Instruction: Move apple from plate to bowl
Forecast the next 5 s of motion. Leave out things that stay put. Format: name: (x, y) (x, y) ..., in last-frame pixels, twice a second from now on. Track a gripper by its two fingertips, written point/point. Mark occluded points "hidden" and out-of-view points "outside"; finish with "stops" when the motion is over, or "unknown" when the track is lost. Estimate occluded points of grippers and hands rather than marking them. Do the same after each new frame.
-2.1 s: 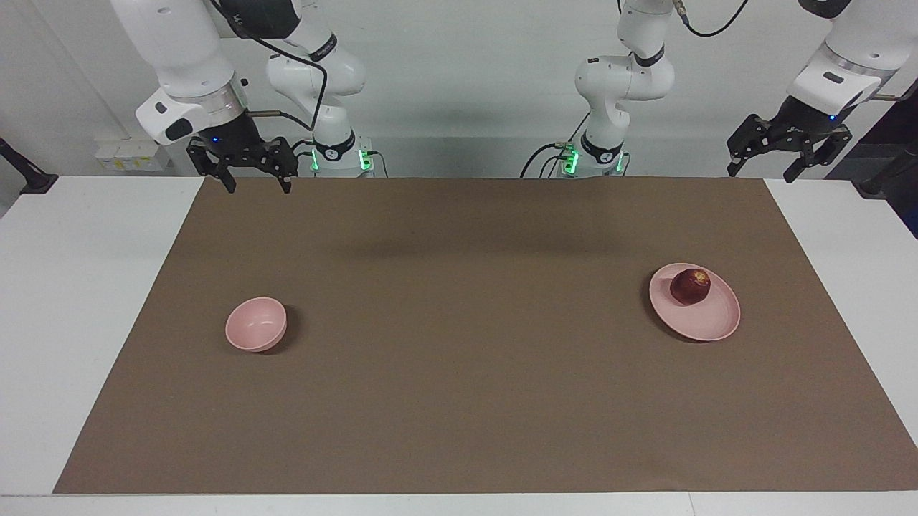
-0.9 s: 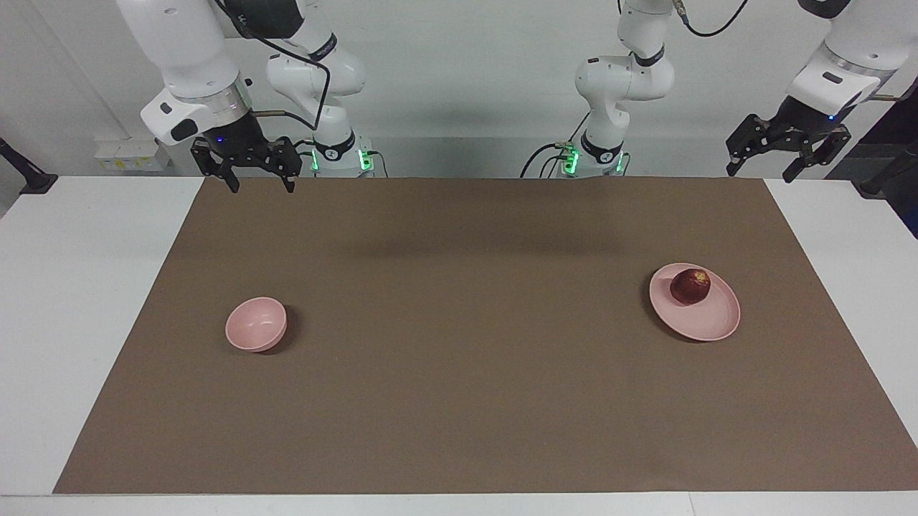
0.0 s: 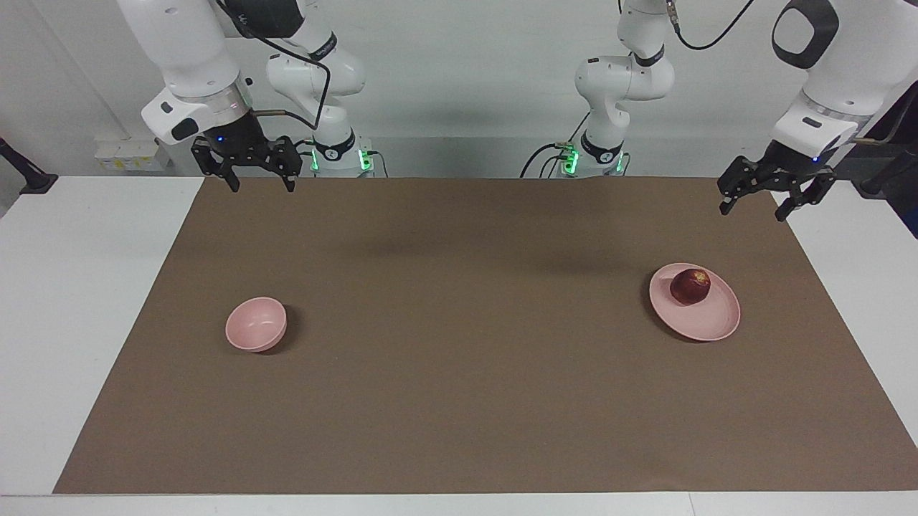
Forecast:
red apple: (690, 285) (690, 285) (690, 285) (690, 285) (691, 286) (697, 290) (684, 291) (643, 288) (576, 274) (543, 265) (521, 260)
robot's left gripper: (725, 213)/(777, 219) (708, 241)/(757, 248) (699, 265)/(746, 273) (686, 278)/(728, 285) (677, 285)/(716, 291) (681, 288)/(712, 292) (692, 291)/(726, 296) (630, 282)/(659, 291) (563, 267)/(587, 278) (532, 258)/(554, 269) (512, 255)/(535, 266)
robot's right gripper: (239, 188)/(290, 188) (239, 188)/(290, 188) (238, 181)/(288, 182) (233, 177)/(282, 180) (264, 171)/(304, 182) (308, 173)/(337, 192) (355, 195)/(374, 221) (406, 212)/(420, 241) (451, 228)/(457, 260) (486, 247)/(482, 282) (504, 246)/(499, 281)

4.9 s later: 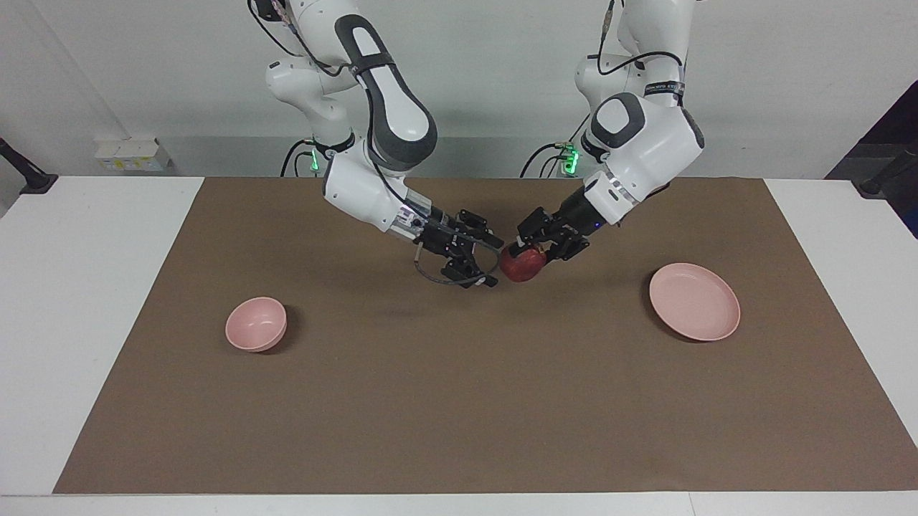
red apple: (522, 261) (512, 258) (514, 258) (514, 258) (509, 262) (474, 274) (412, 270) (370, 272) (309, 280) (248, 290) (227, 313)
robot's left gripper: (512, 255)/(535, 266) (502, 251)/(525, 262) (502, 252)/(524, 262) (500, 249)/(527, 261) (517, 241)/(549, 255) (579, 251)/(618, 260) (616, 258)/(660, 265) (664, 237)/(711, 242) (720, 184)/(773, 189) (712, 176)/(765, 182) (712, 174)/(766, 180)
robot's right gripper: (502, 247)/(497, 282) (510, 244)/(506, 278) (515, 246)/(512, 274) (516, 248)/(512, 276) (513, 252)/(510, 280) (477, 267)/(474, 295) (406, 261)/(411, 288) (361, 266)/(377, 288) (313, 272)/(341, 288) (233, 285)/(268, 293) (206, 315)/(244, 320)

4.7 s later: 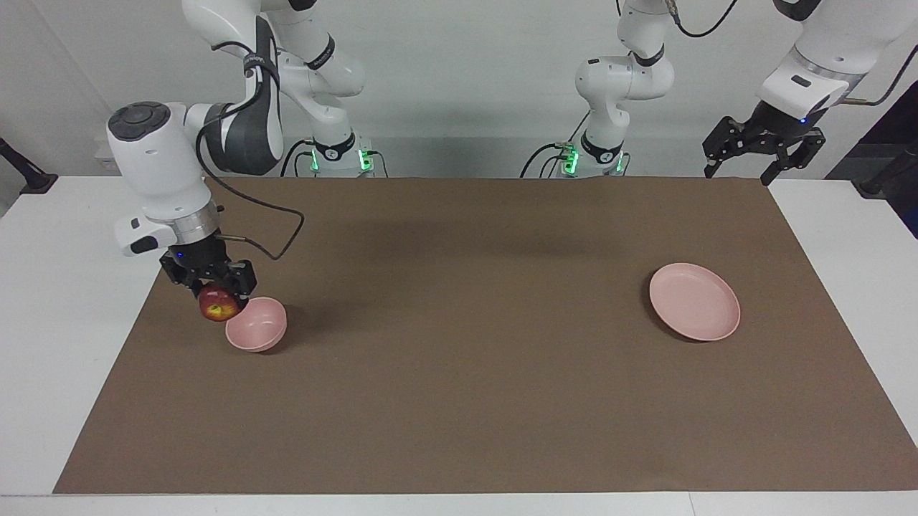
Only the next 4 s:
red apple: (219, 301) (232, 322) (255, 325) stops
robot's right gripper: (204, 300)/(242, 306) (217, 322)/(254, 326) (242, 325)/(275, 329) (224, 300)/(267, 307) (221, 245)/(266, 252) (210, 183)/(259, 190) (209, 175)/(259, 182) stops

